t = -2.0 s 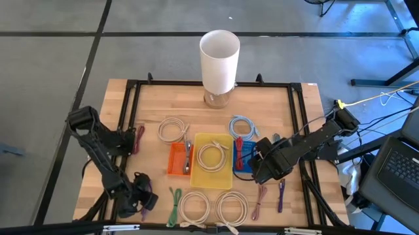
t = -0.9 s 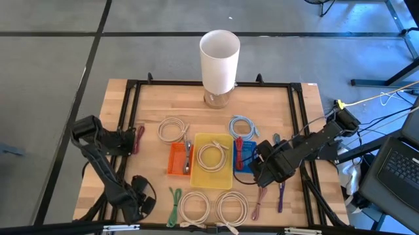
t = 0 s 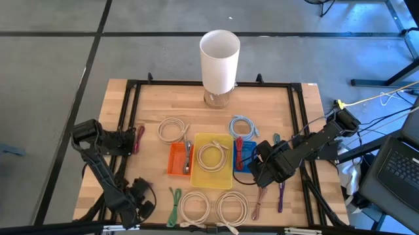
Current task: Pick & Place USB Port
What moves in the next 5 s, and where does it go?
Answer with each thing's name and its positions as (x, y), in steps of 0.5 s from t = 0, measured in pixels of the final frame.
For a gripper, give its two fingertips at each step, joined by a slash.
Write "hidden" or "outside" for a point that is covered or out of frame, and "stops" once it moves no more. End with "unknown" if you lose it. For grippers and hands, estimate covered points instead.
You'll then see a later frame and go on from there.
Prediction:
light purple bundled cable: (147, 199) (160, 188) (177, 173) (201, 164) (219, 165) (219, 166) (219, 167) (230, 158) (246, 146) (242, 150) (242, 153)
robot's left gripper: (142, 195)/(142, 195) (160, 189)/(160, 189) (175, 165)/(175, 165) (204, 164)/(204, 164) (217, 169)/(217, 169) (218, 170)/(218, 170) (219, 168)/(218, 170) (218, 154)/(217, 168) (199, 138)/(201, 151) stops
robot's right gripper: (257, 157)/(267, 150) (257, 159)/(266, 152) (231, 173)/(237, 162) (217, 183)/(219, 169) (216, 179)/(218, 165) (214, 173)/(215, 162) (214, 168)/(215, 167) (223, 153)/(224, 152) (248, 142)/(249, 141) (244, 146)/(245, 146) (242, 149)/(244, 148)

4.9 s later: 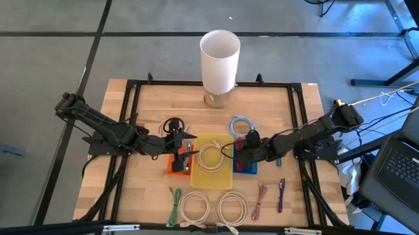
teal bundled cable: (278, 150) (278, 150) (278, 150) (278, 150) (277, 148) (273, 142) (250, 161) (234, 164) (220, 162) (213, 162) (213, 161)
robot's left gripper: (197, 138)/(199, 151) (197, 138)/(198, 151) (194, 138)/(196, 151) (195, 141)/(196, 153) (195, 141)/(196, 154) (191, 136)/(194, 148) (209, 144)/(211, 156) (220, 152)/(217, 166) (219, 154)/(215, 169) (217, 163)/(217, 164) (217, 163)/(217, 164)
robot's right gripper: (243, 149)/(243, 149) (240, 147)/(246, 144) (263, 146)/(270, 144) (276, 158)/(283, 156) (281, 156)/(282, 155) (280, 152)/(281, 152) (250, 170)/(250, 169) (235, 174)/(236, 173) (221, 168)/(222, 167) (219, 168)/(219, 167) (218, 172)/(220, 161)

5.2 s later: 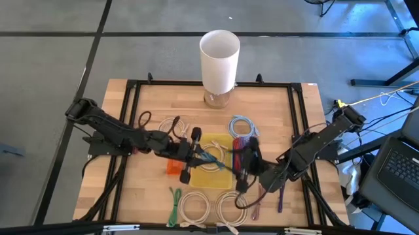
teal bundled cable: (213, 161) (200, 154) (192, 154) (183, 155) (182, 157) stops
robot's left gripper: (217, 159)/(216, 160) (181, 133)/(181, 134) (181, 146)/(181, 146) (183, 154)/(183, 154) (185, 157)/(185, 157) (183, 154)/(187, 156) (182, 150)/(187, 156) (172, 170)/(174, 178) (157, 151)/(158, 159) (163, 136)/(161, 143) (163, 134)/(161, 139)
robot's right gripper: (223, 164)/(228, 150) (259, 145)/(268, 137) (259, 145)/(268, 138) (259, 145)/(267, 138) (259, 147)/(267, 140) (259, 147)/(267, 140) (259, 148)/(268, 141) (260, 156)/(268, 149) (257, 155)/(264, 148) stops

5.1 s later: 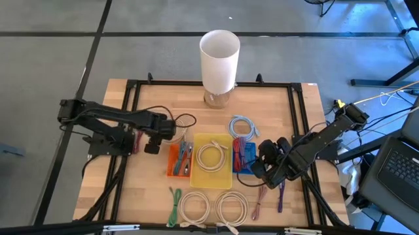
white coiled cable: (172, 131) (172, 131) (169, 124) (180, 121) (194, 130) (203, 145) (211, 159) (211, 165) (211, 168) stops
robot's left gripper: (162, 134)/(160, 140) (168, 138)/(167, 143) (161, 136)/(161, 136) (168, 132)/(168, 132) (190, 164)/(190, 164) (203, 173)/(203, 174) (204, 177)/(203, 177) (204, 181)/(204, 182) (204, 181)/(202, 184) (200, 174)/(195, 182) (201, 162)/(198, 173)

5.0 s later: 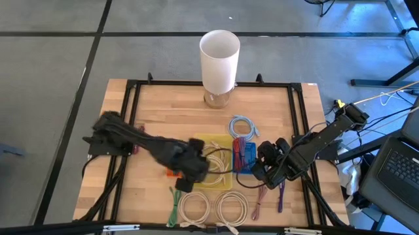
pink bundled cable: (259, 202) (259, 202) (259, 202) (260, 202) (263, 197) (261, 183) (250, 163) (247, 143) (251, 139) (246, 148) (244, 153)
robot's left gripper: (201, 162)/(198, 173) (173, 161)/(173, 173) (158, 156)/(161, 167) stops
robot's right gripper: (255, 158)/(262, 151) (259, 170)/(266, 164) (266, 196)/(274, 192) (256, 203)/(264, 199) (261, 197)/(262, 197) (266, 187)/(267, 186) (249, 164)/(249, 163) (244, 147)/(245, 147) (255, 134)/(256, 134) (242, 146)/(243, 146) (243, 155)/(243, 155)

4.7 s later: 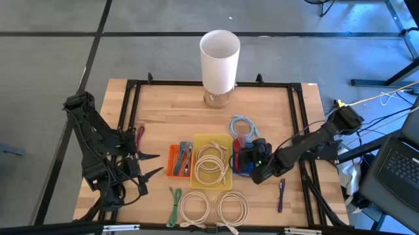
dark purple bundled cable: (281, 196) (281, 196) (281, 196) hidden hidden hidden hidden hidden hidden (255, 185) (225, 191)
robot's left gripper: (160, 156)/(163, 167) (161, 155)/(165, 165) (162, 154)/(165, 165) (162, 157)/(165, 168) (162, 157)/(165, 167) (162, 157)/(165, 167) (162, 157)/(165, 167) (163, 159)/(166, 169) (163, 159)/(166, 170) (169, 154)/(174, 164) (203, 173)/(203, 185)
robot's right gripper: (241, 149)/(242, 149) (243, 155)/(243, 155) (243, 157)/(248, 155) (258, 173)/(262, 172) (278, 197)/(282, 196) (281, 194)/(285, 193) (279, 197)/(282, 196) (277, 197)/(280, 196) (286, 189)/(286, 189) (254, 187)/(254, 187) (227, 193)/(227, 193)

